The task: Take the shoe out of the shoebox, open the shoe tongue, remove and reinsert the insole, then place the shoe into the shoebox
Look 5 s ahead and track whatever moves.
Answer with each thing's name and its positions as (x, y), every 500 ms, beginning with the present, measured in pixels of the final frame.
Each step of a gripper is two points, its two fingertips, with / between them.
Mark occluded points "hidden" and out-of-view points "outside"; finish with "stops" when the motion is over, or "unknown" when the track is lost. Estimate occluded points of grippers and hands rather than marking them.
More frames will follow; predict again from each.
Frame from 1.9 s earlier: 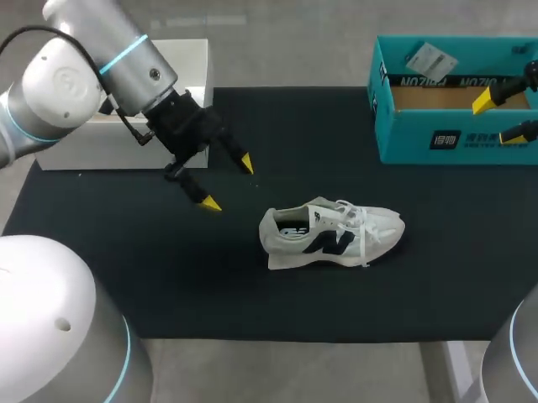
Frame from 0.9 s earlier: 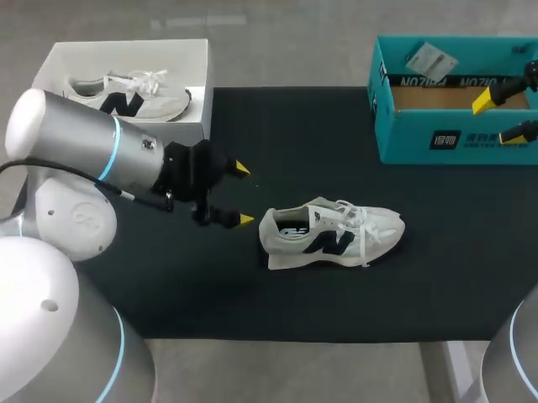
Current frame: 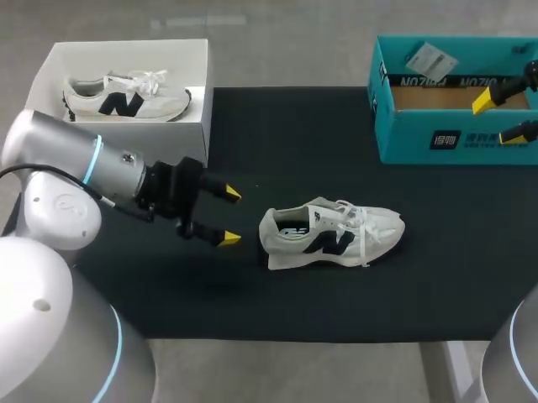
robot's left gripper: (237, 203)/(237, 238) (237, 204)/(239, 238) (247, 220)/(251, 252) (265, 223)/(270, 254) (278, 225)/(283, 255) (279, 230)/(284, 260) (280, 229)/(282, 257) (276, 228)/(278, 255) stops
robot's right gripper: (473, 112)/(497, 138) (473, 112)/(497, 138) (473, 112)/(497, 138) (473, 112)/(497, 138) (473, 112)/(497, 138) (473, 112)/(497, 138) (473, 112)/(497, 138) (473, 112)/(497, 138) (473, 112)/(497, 138) (461, 121)/(488, 146) (380, 132)/(419, 152)

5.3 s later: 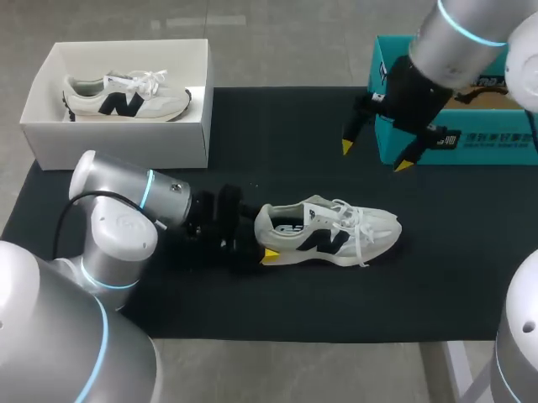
robot's right gripper: (347, 150)/(392, 166) (312, 178)/(359, 191) (304, 199)/(349, 209) (300, 213)/(344, 221) (295, 217)/(337, 221) (309, 221)/(326, 221) (308, 212)/(327, 212) (320, 213)/(321, 213) (353, 204)/(354, 204) (386, 211)/(387, 212) (389, 220)/(402, 222)

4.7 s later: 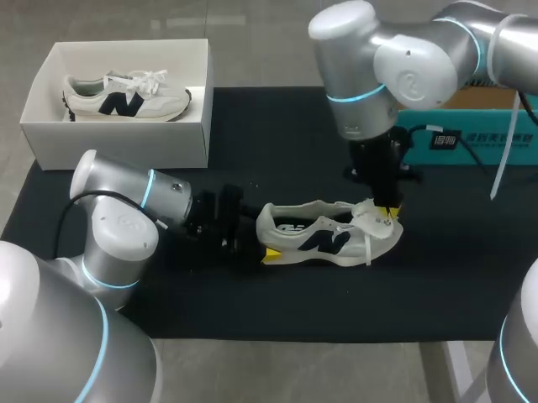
robot's right gripper: (391, 218)/(392, 218) (378, 209)/(403, 213) (340, 160)/(386, 165) (321, 155)/(367, 150) (324, 162)/(359, 147) (318, 157)/(329, 139) (318, 147)/(318, 146) (321, 153)/(321, 153) (333, 188)/(333, 188) (326, 197)/(326, 196) (326, 200)/(326, 199)

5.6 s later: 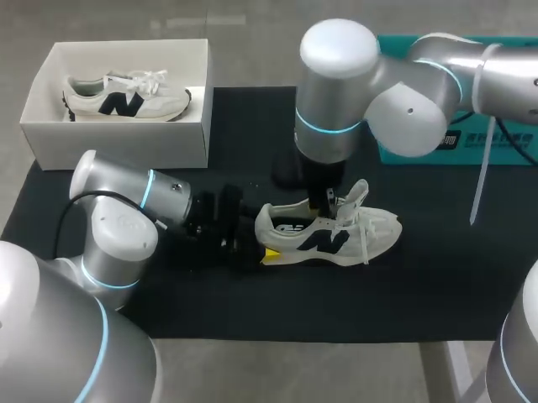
black insole: (328, 236) (328, 236) (328, 235) (328, 234) (328, 234) (328, 232) (326, 222) (320, 206) (310, 197) (299, 194) (303, 167)
robot's right gripper: (316, 210)/(316, 210) (314, 219)/(314, 219) (317, 224)/(315, 216) (315, 231)/(312, 218) (314, 234)/(313, 228) (316, 228)/(316, 228) (321, 211)/(321, 210) (320, 192)/(320, 191) (310, 184)/(309, 183) (298, 182)/(297, 182) (299, 149)/(299, 149)

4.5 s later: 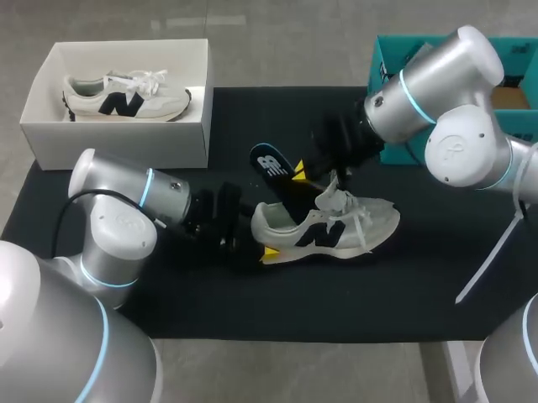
black insole: (299, 194) (303, 167) (304, 147) (300, 137) (295, 126) (290, 120) (282, 120) (296, 137) (303, 148) (305, 156) (321, 162)
robot's right gripper: (298, 182)/(297, 182) (299, 149)/(299, 149) (308, 136)/(308, 135) (308, 136)/(308, 135) (308, 136)/(308, 135) (291, 96)/(291, 95) (285, 103)/(285, 102) (302, 122)/(302, 121) (311, 134)/(311, 133) (314, 139)/(314, 138) (331, 143)/(331, 142)

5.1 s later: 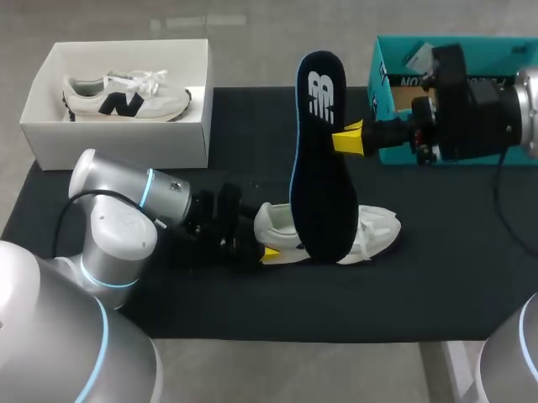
black insole: (324, 164) (330, 181) (341, 184) stops
robot's left gripper: (276, 227)/(278, 254) (276, 227)/(278, 254) (276, 227)/(278, 254) (276, 227)/(278, 254) (276, 228)/(277, 255) (270, 225)/(270, 257) (265, 209)/(268, 244) (264, 200)/(266, 235) (273, 185)/(274, 221) (271, 187)/(272, 223) (277, 190)/(279, 226)
robot's right gripper: (334, 143)/(334, 143) (342, 161)/(342, 161) (353, 165)/(353, 164) stops

